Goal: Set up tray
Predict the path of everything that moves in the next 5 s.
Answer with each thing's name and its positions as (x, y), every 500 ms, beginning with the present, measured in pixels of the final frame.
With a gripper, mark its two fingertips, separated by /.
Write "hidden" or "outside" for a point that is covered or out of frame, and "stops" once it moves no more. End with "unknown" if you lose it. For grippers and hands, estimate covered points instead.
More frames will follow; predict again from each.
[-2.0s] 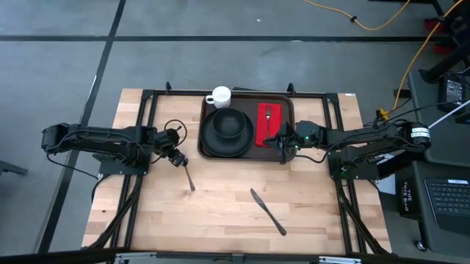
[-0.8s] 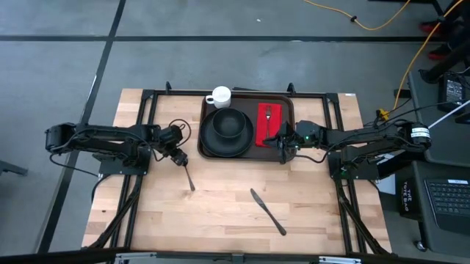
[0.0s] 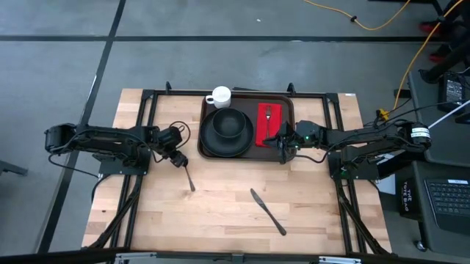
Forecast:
metal spoon: (187, 173) (187, 173) (186, 174) (188, 171) (198, 165) (208, 153) (218, 139) (227, 127) (230, 122) (231, 119) (230, 118)
robot's left gripper: (180, 159)/(182, 161) (180, 159)/(182, 161) (184, 158)/(184, 158) (190, 156)/(190, 156) (199, 148)/(199, 148) (203, 134)/(203, 134) (209, 121)/(209, 121) (223, 116)/(223, 116) (223, 107)/(223, 107) (222, 106)/(222, 106) (221, 104)/(221, 104)
robot's right gripper: (262, 143)/(262, 142) (262, 143)/(262, 142) (262, 143)/(262, 142) (262, 143)/(262, 142) (262, 143)/(262, 142) (260, 139)/(260, 139) (261, 129)/(261, 129) (249, 128)/(250, 127) (239, 128)/(240, 127) (230, 124)/(232, 121) (227, 115)/(230, 111)

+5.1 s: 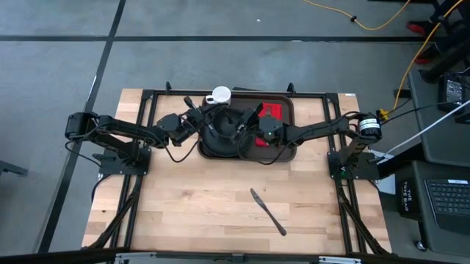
robot's left gripper: (221, 104)/(221, 104) (220, 103)/(220, 103) (220, 103)/(220, 103) (219, 102)/(219, 102) (219, 101)/(219, 101) (218, 100)/(218, 100) (219, 100)/(219, 100) (219, 100)/(219, 100) (218, 103)/(220, 105) (212, 107)/(217, 112) (209, 124)/(211, 130)

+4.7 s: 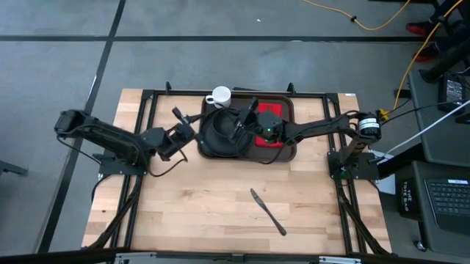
metal spoon: (225, 115) (228, 113) (238, 113) (249, 113) (259, 113) (260, 118) stops
robot's left gripper: (209, 112)/(214, 117) (205, 130)/(207, 134) (200, 132)/(201, 136) stops
robot's right gripper: (224, 110)/(225, 110) (229, 108)/(229, 108) (247, 103)/(247, 103) (258, 103)/(258, 103) (256, 107)/(256, 107) (259, 115)/(259, 115) (261, 114)/(261, 114) (262, 113)/(262, 113) (260, 115)/(260, 115) stops

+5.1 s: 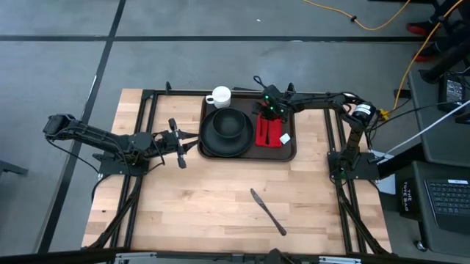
robot's left gripper: (201, 136)/(202, 139) (201, 136)/(202, 139) (201, 136)/(202, 139) (201, 136)/(202, 140) (201, 136)/(202, 140) (201, 136)/(202, 140) (201, 136)/(202, 140) (201, 136)/(202, 140) (202, 139)/(202, 143) (203, 147)/(203, 150) (213, 157)/(213, 157)
robot's right gripper: (260, 117)/(260, 117) (261, 117)/(261, 117) (262, 117)/(262, 117) (262, 117)/(262, 117) (262, 117)/(265, 118) (263, 112)/(266, 113) (263, 110)/(266, 109) (262, 131)/(264, 128) (266, 153)/(266, 153) (270, 167)/(270, 165) (274, 170)/(274, 170)

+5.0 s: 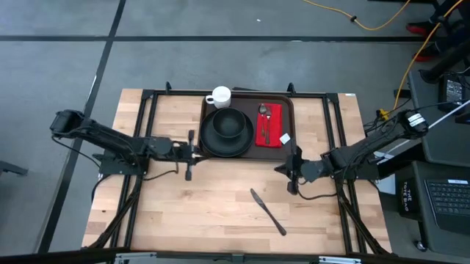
metal table knife: (268, 212) (268, 212) (268, 212) (268, 212) (268, 212) (268, 212) (268, 212) (268, 212) (267, 212) (261, 226) (261, 223)
robot's left gripper: (213, 157)/(213, 157) (231, 167)/(231, 167) (232, 175)/(232, 175) (238, 182)/(238, 182) (242, 187)/(242, 187) stops
robot's right gripper: (274, 170)/(274, 170) (275, 187)/(275, 186) (279, 215)/(279, 215) (288, 224)/(288, 224) (290, 235)/(290, 235) (287, 238)/(287, 238) (285, 235)/(285, 234) stops

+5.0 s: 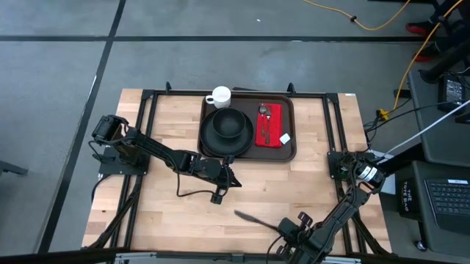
metal table knife: (261, 223) (261, 224) (261, 224) (261, 224) (261, 224) (261, 224) (261, 224) (261, 223) (262, 220) (269, 209) (272, 205)
robot's left gripper: (241, 186)/(241, 186) (241, 186)/(241, 186) (241, 186)/(241, 186) (241, 186)/(241, 186) (241, 186)/(241, 186) (241, 186)/(241, 186) (241, 186)/(241, 186) (241, 186)/(241, 186) (240, 190)/(240, 190) (238, 196)/(238, 197) (238, 192)/(238, 192)

